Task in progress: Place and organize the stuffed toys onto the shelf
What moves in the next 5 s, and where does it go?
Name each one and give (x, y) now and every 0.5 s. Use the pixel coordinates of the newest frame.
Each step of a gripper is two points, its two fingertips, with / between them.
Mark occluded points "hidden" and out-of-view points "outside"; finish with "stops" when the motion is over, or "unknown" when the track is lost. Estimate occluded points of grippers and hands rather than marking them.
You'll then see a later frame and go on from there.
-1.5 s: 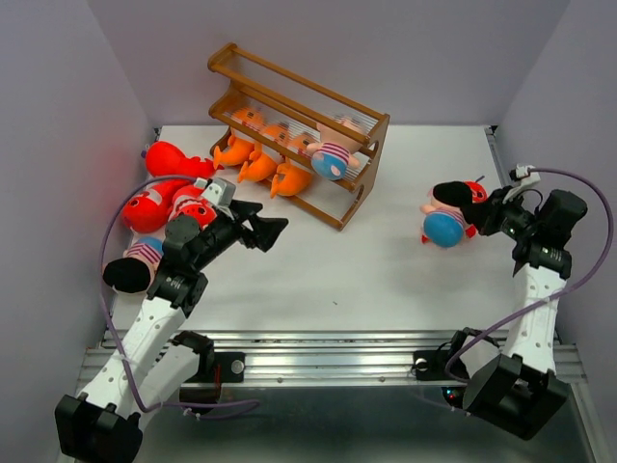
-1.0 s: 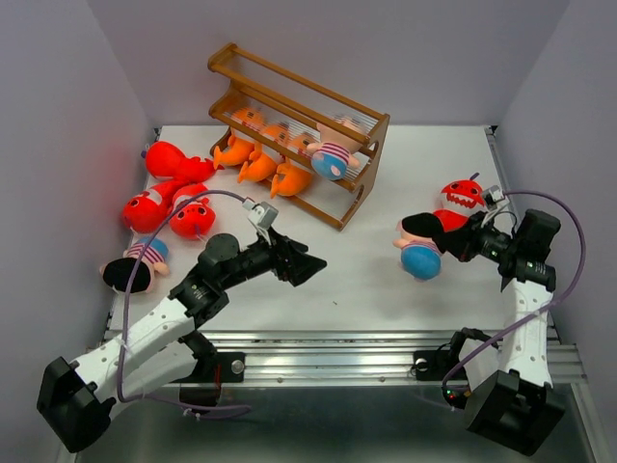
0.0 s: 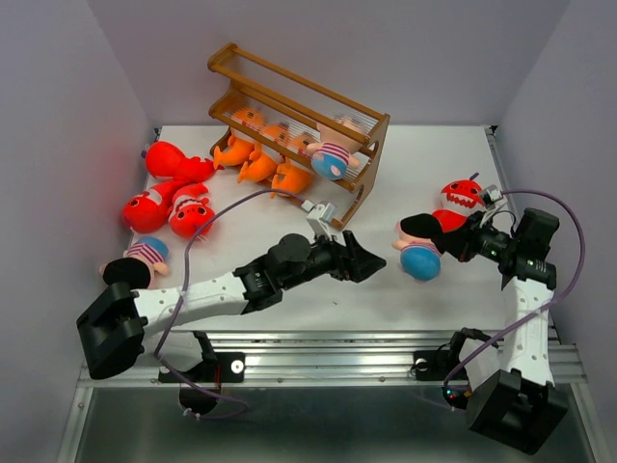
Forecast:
boy doll with striped shirt and blue shorts: (420, 245) (421, 244) (421, 242) (388, 248) (382, 252) (385, 251) (384, 248) (373, 242) (371, 238) stops
robot's left gripper: (364, 255)/(385, 260) (399, 258)/(425, 260) (413, 261)/(413, 261) (364, 269)/(364, 269) (363, 271)/(363, 271) (366, 273)/(366, 273) (341, 238)/(359, 260) (350, 257)/(353, 270) (348, 265)/(354, 276) (347, 261)/(350, 275) (348, 268)/(345, 280)
robot's right gripper: (433, 236)/(433, 236) (436, 230)/(436, 230) (434, 235)/(437, 233) (437, 219)/(456, 206) (399, 242)/(415, 228) (397, 241)/(397, 241) (400, 234)/(400, 234) (388, 224)/(388, 224) stops

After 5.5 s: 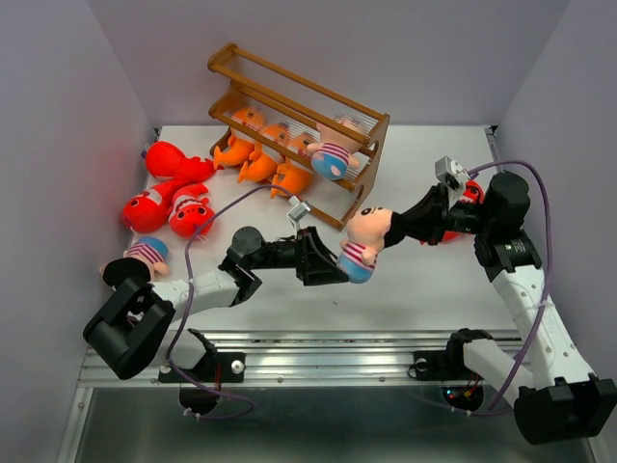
boy doll with striped shirt and blue shorts: (367, 242) (366, 250) (347, 221) (313, 212) (297, 205) (330, 229) (353, 244) (358, 244) (361, 250) stops
robot's left gripper: (349, 267)/(348, 276) (350, 274)/(350, 274) (334, 246)/(334, 246) (297, 239)/(297, 239) (277, 227)/(277, 227) (314, 257)/(314, 257) (333, 266)/(333, 266) (334, 257)/(345, 275) (326, 254)/(342, 274) (338, 265)/(345, 275) (334, 259)/(346, 276)
robot's right gripper: (386, 224)/(386, 224) (383, 235)/(383, 235) (387, 246)/(398, 214) (388, 247)/(402, 219) (387, 259)/(400, 232) (376, 222)/(387, 203) (365, 236)/(376, 218) (370, 231)/(370, 231) (376, 235)/(376, 235) stops

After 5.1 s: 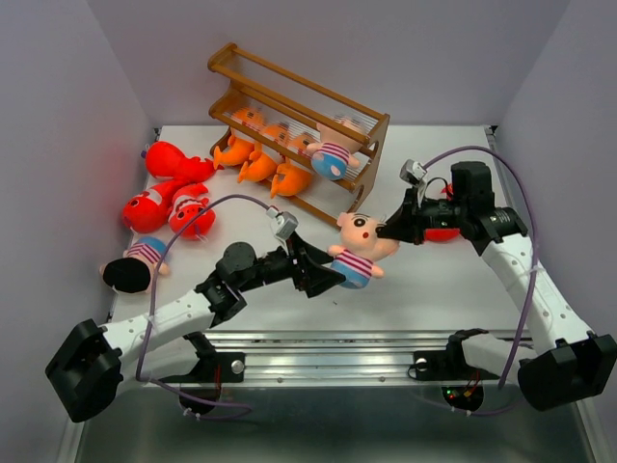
boy doll with striped shirt and blue shorts: (362, 247) (362, 241) (361, 238) (347, 228) (313, 191) (279, 155) (272, 125) (286, 124) (292, 128) stops
robot's left gripper: (334, 257)/(345, 275) (333, 257)/(345, 273) (339, 262)/(341, 264) (327, 252)/(327, 252) (264, 197)/(264, 197) (255, 180)/(255, 180) (267, 146)/(267, 146) (278, 140)/(278, 140) (282, 146)/(282, 146) stops
robot's right gripper: (377, 231)/(377, 231) (377, 225)/(377, 225) (377, 223)/(377, 223) (375, 237)/(387, 212) (383, 250)/(398, 227) (385, 251)/(401, 225) stops

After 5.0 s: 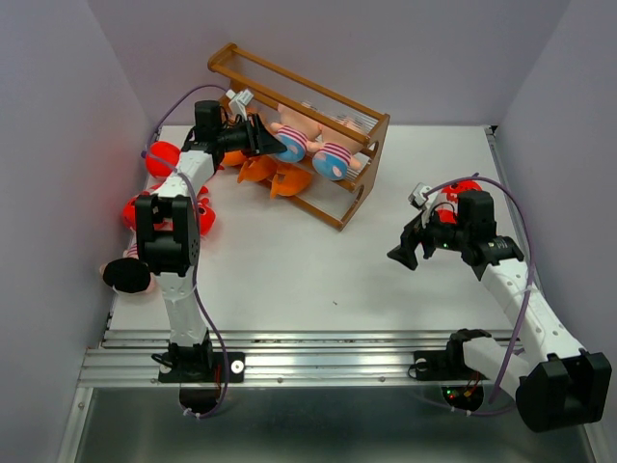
boy doll with striped shirt and blue shorts: (135, 266) (135, 266) (135, 266) (135, 266) (135, 266) (135, 266) (135, 266) (135, 266) (135, 266) (135, 266) (154, 224)
robot's left gripper: (280, 149)/(286, 148) (268, 148)/(285, 145) (256, 136)/(274, 134) (209, 143)/(238, 139) (172, 205)/(199, 185) (160, 248)/(181, 220) (151, 267)/(168, 238) (133, 277)/(144, 247) (130, 281)/(136, 258) (136, 274)/(136, 274) (152, 240)/(152, 240)

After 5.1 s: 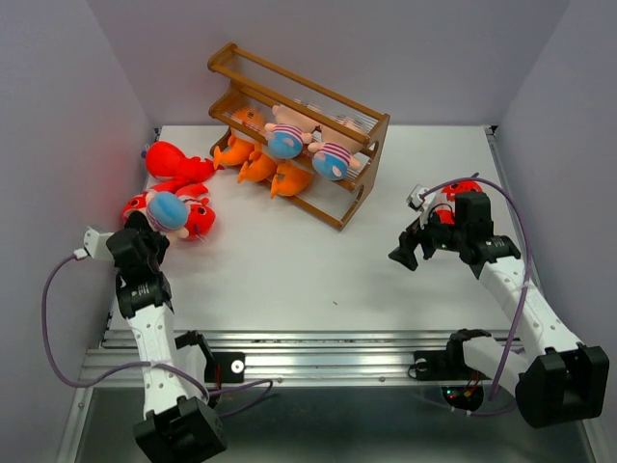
boy doll with striped shirt and blue shorts: (157, 216) (248, 201) (300, 242) (338, 272) (348, 274) (357, 269) (361, 272) (364, 277) (379, 273) (388, 271) (388, 272)
robot's left gripper: (156, 234)/(156, 234) (236, 210)/(236, 210) (311, 256)/(311, 256) (327, 266)/(327, 266) (343, 268)/(343, 268) (353, 264)/(353, 264) (346, 257)/(349, 263) (306, 241)/(324, 261) (289, 245)/(312, 262) (305, 266)/(327, 285) (328, 280)/(349, 302)
robot's right gripper: (389, 254)/(406, 230) (389, 254)/(406, 229) (386, 264)/(397, 236) (387, 281)/(387, 250) (382, 272)/(379, 239) (372, 269)/(370, 253) (373, 264)/(373, 262) (380, 269)/(381, 267) (397, 267)/(398, 265) (407, 267)/(408, 264) (405, 269)/(406, 267)

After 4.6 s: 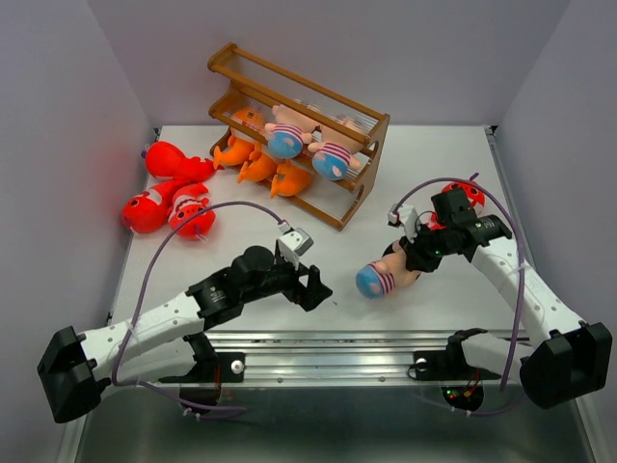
boy doll with striped shirt and blue shorts: (389, 271) (388, 272) (386, 273) (361, 250) (302, 193) (226, 148) (224, 143) (225, 114) (240, 112) (248, 109) (250, 107)
robot's left gripper: (310, 271)/(332, 291) (335, 278)/(356, 300) (356, 276)/(371, 289) (355, 280)/(356, 280) (293, 226)/(294, 227) (220, 172)/(222, 172) (217, 164)/(218, 163) (217, 135)/(219, 134) (228, 129)/(230, 128) (242, 123)/(243, 122) (241, 125)/(247, 120)
robot's right gripper: (407, 267)/(408, 264) (404, 271)/(405, 268) (399, 271)/(401, 269) (391, 278)/(405, 256) (390, 253)/(410, 229) (385, 274)/(399, 251) stops

